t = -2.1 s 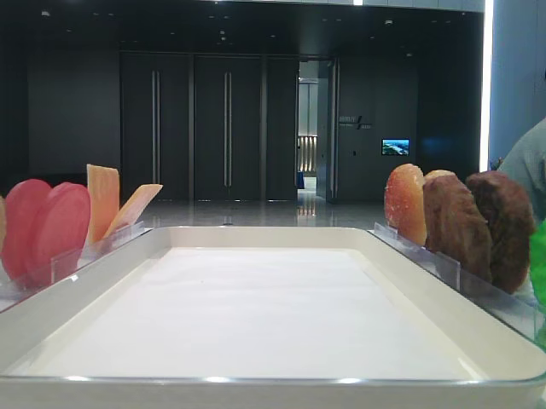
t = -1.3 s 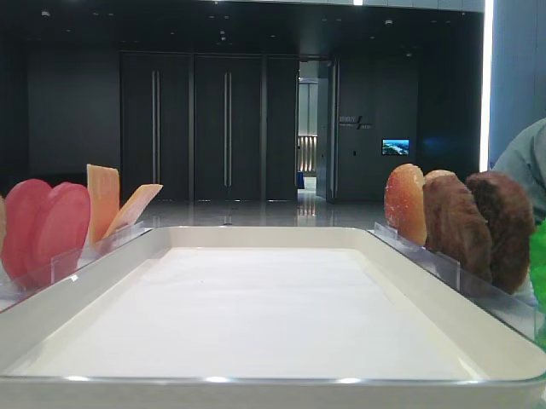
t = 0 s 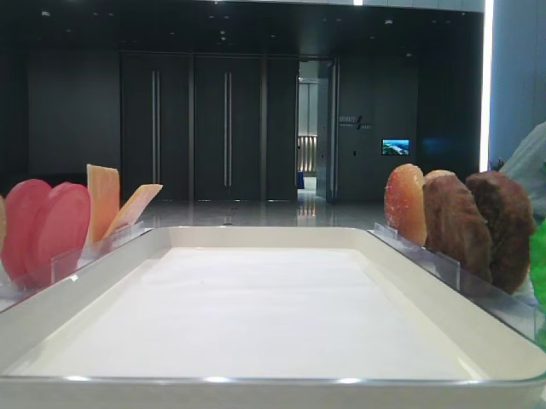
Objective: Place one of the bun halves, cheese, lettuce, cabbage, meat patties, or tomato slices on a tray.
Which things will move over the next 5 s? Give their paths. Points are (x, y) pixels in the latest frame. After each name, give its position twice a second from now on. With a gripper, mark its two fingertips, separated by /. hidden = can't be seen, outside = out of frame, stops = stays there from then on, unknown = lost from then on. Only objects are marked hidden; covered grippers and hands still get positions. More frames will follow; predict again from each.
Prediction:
robot's left gripper: outside outside outside outside outside outside outside outside outside outside/(7, 147) outside/(23, 191)

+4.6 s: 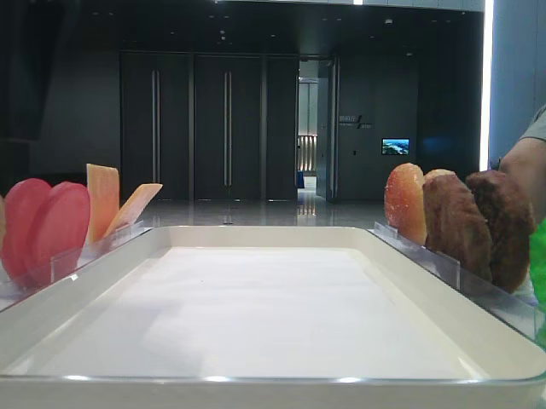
bun half with pale cut face: (1, 230) (1, 230) (1, 230) hidden hidden hidden hidden (12, 158) (90, 177) (172, 197) (254, 217)
robot's left gripper: outside/(7, 153) outside/(24, 195) outside/(17, 227) outside outside outside outside outside (104, 75)/(125, 64) (162, 100)/(178, 84) (225, 190)/(239, 174)

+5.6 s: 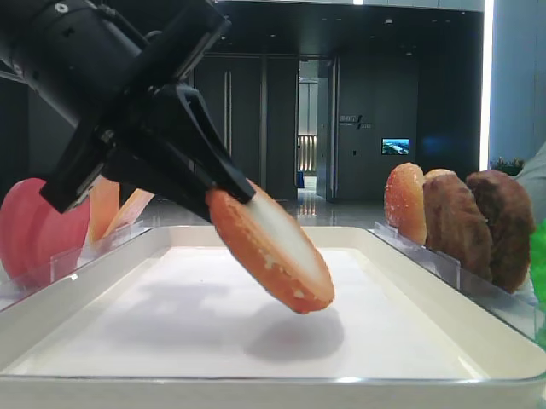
bun half with pale cut face: (270, 246) (269, 263) (264, 272) (258, 281) (243, 297) (233, 322) stops
robot's left gripper: (240, 224)/(254, 210) (239, 241)/(253, 227) (233, 256)/(247, 242) (209, 282)/(253, 240) (172, 297)/(243, 238) (148, 275)/(222, 220) (72, 210)/(151, 168) outside/(5, 109) outside outside outside

